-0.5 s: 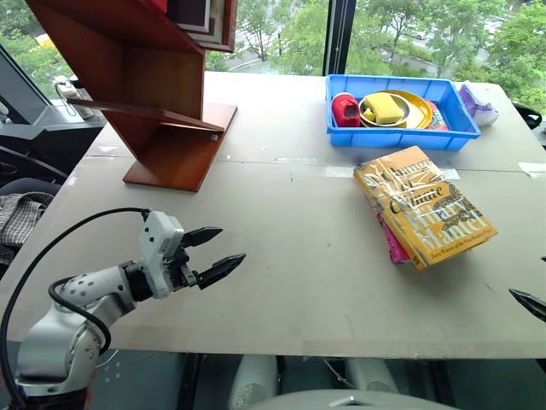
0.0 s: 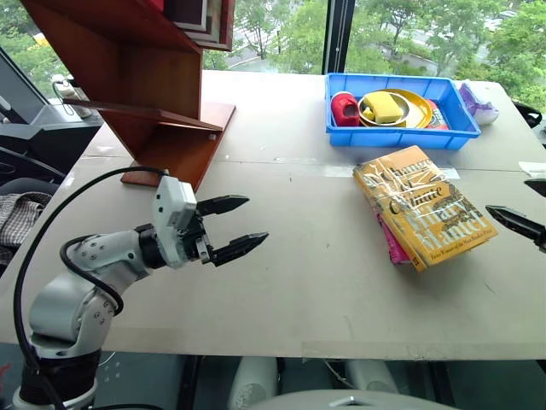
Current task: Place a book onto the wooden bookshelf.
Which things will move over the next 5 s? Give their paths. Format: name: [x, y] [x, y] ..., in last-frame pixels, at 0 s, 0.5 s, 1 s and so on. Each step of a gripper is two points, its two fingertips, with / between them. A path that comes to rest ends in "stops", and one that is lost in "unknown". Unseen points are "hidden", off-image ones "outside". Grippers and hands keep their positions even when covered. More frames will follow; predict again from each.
yellow hardcover book: [423, 206] [422, 206] [421, 206] [421, 206] [382, 214] [360, 220] [357, 221] [354, 223] [353, 224] [353, 224] [338, 204]
pink paperback book: [415, 208] [415, 208] [415, 208] [415, 208] [382, 215] [361, 221] [360, 221] [363, 221] stops
left gripper: [249, 199]/[269, 234] [261, 205]/[280, 244] [273, 211]/[291, 254] [282, 214]/[299, 260] [274, 222]/[293, 265] [259, 231]/[279, 269] [254, 234]/[273, 265] [263, 233]/[280, 244] [294, 217]/[290, 232] [329, 218]/[320, 233] [316, 205]/[310, 215]
right gripper: [523, 182]/[485, 207] [499, 184]/[476, 201] [474, 186]/[466, 195] [450, 193]/[454, 197] [410, 199]/[415, 203] [394, 207]/[399, 213] [396, 203]/[399, 215] [438, 190]/[425, 213] [490, 204]/[479, 249] [478, 210]/[473, 259] [466, 205]/[460, 255]

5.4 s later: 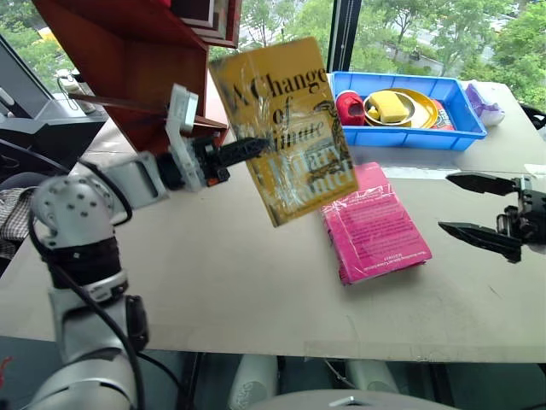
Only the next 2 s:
yellow hardcover book: [288, 128] [290, 12] [165, 73] [152, 99] [152, 99]
left gripper: [270, 143]/[264, 151] [271, 2]/[260, 20] [149, 53]/[147, 77] [144, 74]/[146, 102] [155, 49]/[177, 99]
right gripper: [445, 177]/[438, 224] [437, 154]/[427, 198] [423, 148]/[415, 196] [423, 139]/[414, 190] [426, 127]/[414, 177]

